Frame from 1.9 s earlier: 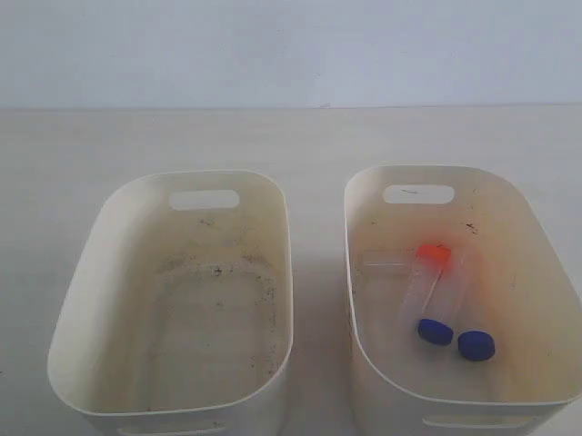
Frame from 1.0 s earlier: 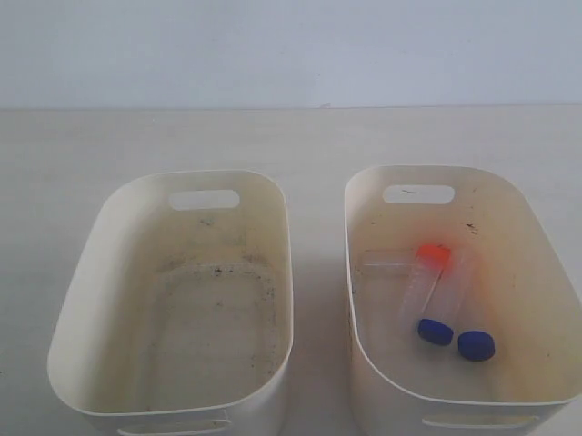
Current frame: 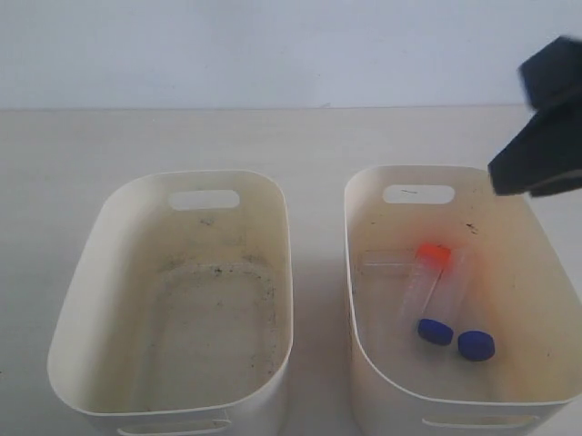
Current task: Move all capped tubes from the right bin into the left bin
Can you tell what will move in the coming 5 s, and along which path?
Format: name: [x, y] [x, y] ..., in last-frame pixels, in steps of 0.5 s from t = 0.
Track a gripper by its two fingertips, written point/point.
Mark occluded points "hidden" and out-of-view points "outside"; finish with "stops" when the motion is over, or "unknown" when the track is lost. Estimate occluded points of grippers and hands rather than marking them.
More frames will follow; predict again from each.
orange-capped clear tube: [422, 287] [422, 287] [422, 287] [422, 287] [422, 287] [424, 289] [440, 307] [435, 299] [434, 311] [434, 318] [434, 318]
blue-capped clear tube: [448, 297] [448, 297] [448, 297] [448, 297] [448, 297] [450, 298] [441, 302] [448, 298] [469, 297] [482, 297] [482, 297]
robot's right gripper: [493, 175]/[528, 178] [400, 267]/[467, 267] [382, 272]/[444, 278] [415, 290]/[479, 292] [398, 275]/[457, 281] [398, 295]/[455, 299] [414, 314]/[452, 315] [406, 296]/[468, 294] [425, 290]/[448, 290] [420, 295]/[470, 294] [410, 315]/[460, 317]

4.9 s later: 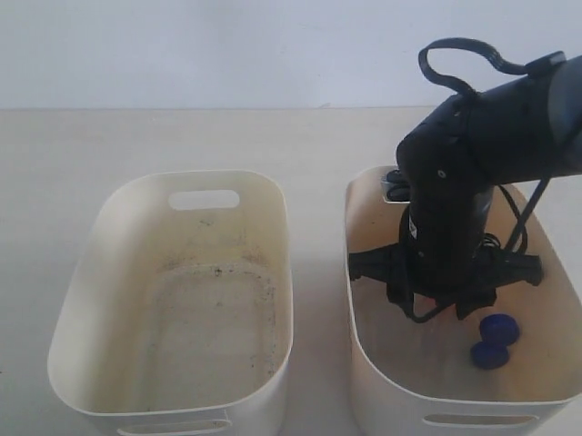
orange-capped clear tube: [434, 318] hidden [430, 245] [371, 193] [270, 213] [180, 298] [148, 346] stops
blue-capped clear tube: [482, 297] [482, 297] [482, 297] [482, 297] [482, 297] [482, 297] [482, 297] [475, 298] [439, 300] stops
robot's right gripper: [409, 309]/[460, 310] [401, 323]/[447, 327] [407, 293]/[440, 295] [393, 197]/[428, 199] [173, 198]/[214, 198] [133, 266]/[204, 257] [384, 219]/[419, 206] [430, 288]/[462, 272] [447, 282]/[478, 267] [439, 291]/[471, 276] [427, 300]/[458, 287]

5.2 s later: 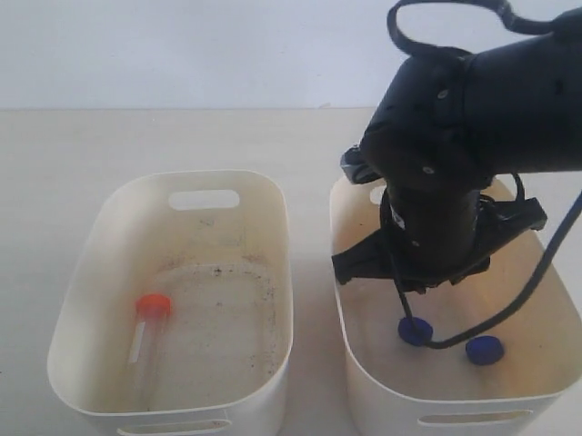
blue-capped clear tube: [434, 298] [433, 298] [432, 297] [431, 297] [431, 297] [431, 297] [431, 297] [428, 297] [431, 243] [342, 216] [229, 205]
robot's right gripper: [417, 285]/[450, 275] [399, 278]/[434, 277] [405, 285]/[440, 284] [393, 272]/[426, 272] [407, 262]/[442, 261] [405, 274]/[462, 277] [395, 306]/[449, 311] [392, 324]/[436, 329] [397, 275]/[436, 280] [378, 198]/[420, 203] [189, 255]/[237, 250]

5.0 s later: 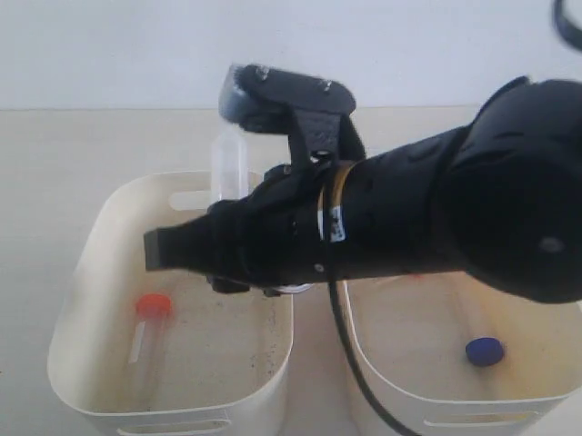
orange-capped clear tube: [387, 270] [387, 270] [387, 270] [387, 270] [387, 270] [387, 270] hidden hidden hidden hidden [284, 124]
blue-capped clear tube: [229, 205] [231, 270] [233, 322] stops
robot's right gripper: [189, 255]/[237, 250] [174, 254]/[220, 242] [404, 214]/[404, 214] [444, 243]/[444, 243] [413, 254]/[413, 254] [412, 272]/[398, 234] [405, 284]/[389, 248] [397, 292]/[382, 258] [392, 289]/[379, 262] [412, 244]/[401, 211] [345, 157]/[368, 124]

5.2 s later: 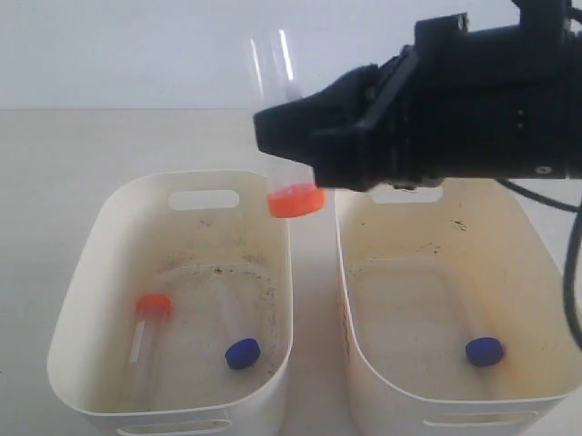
orange-capped clear tube: [284, 124] [207, 213] [171, 260] [173, 320] [223, 315] stops
blue-capped clear tube: [233, 322] [233, 322] [233, 322] [238, 321] [256, 314] stops
robot's right gripper: [257, 119]/[292, 109] [177, 211]/[218, 213] [133, 246]/[176, 248] [108, 234]/[187, 238] [89, 129]/[183, 138] outside [398, 207]/[428, 158] [334, 101]/[389, 78] [393, 147]/[445, 129] [403, 235]/[443, 206] [399, 250]/[441, 227]

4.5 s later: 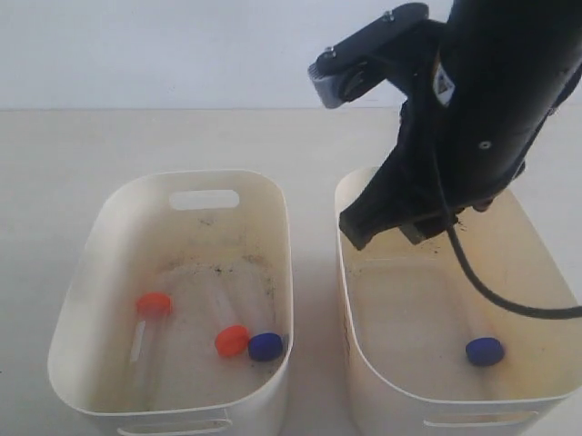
robot's right gripper: [404, 232]/[444, 202] [399, 250]/[441, 227] [389, 273]/[437, 260] [423, 357]/[476, 347] [434, 338]/[487, 333] [439, 345]/[493, 341] [464, 371]/[520, 370] [456, 381]/[511, 381] [443, 376]/[497, 377] [432, 365]/[484, 366] [437, 367]/[488, 367]

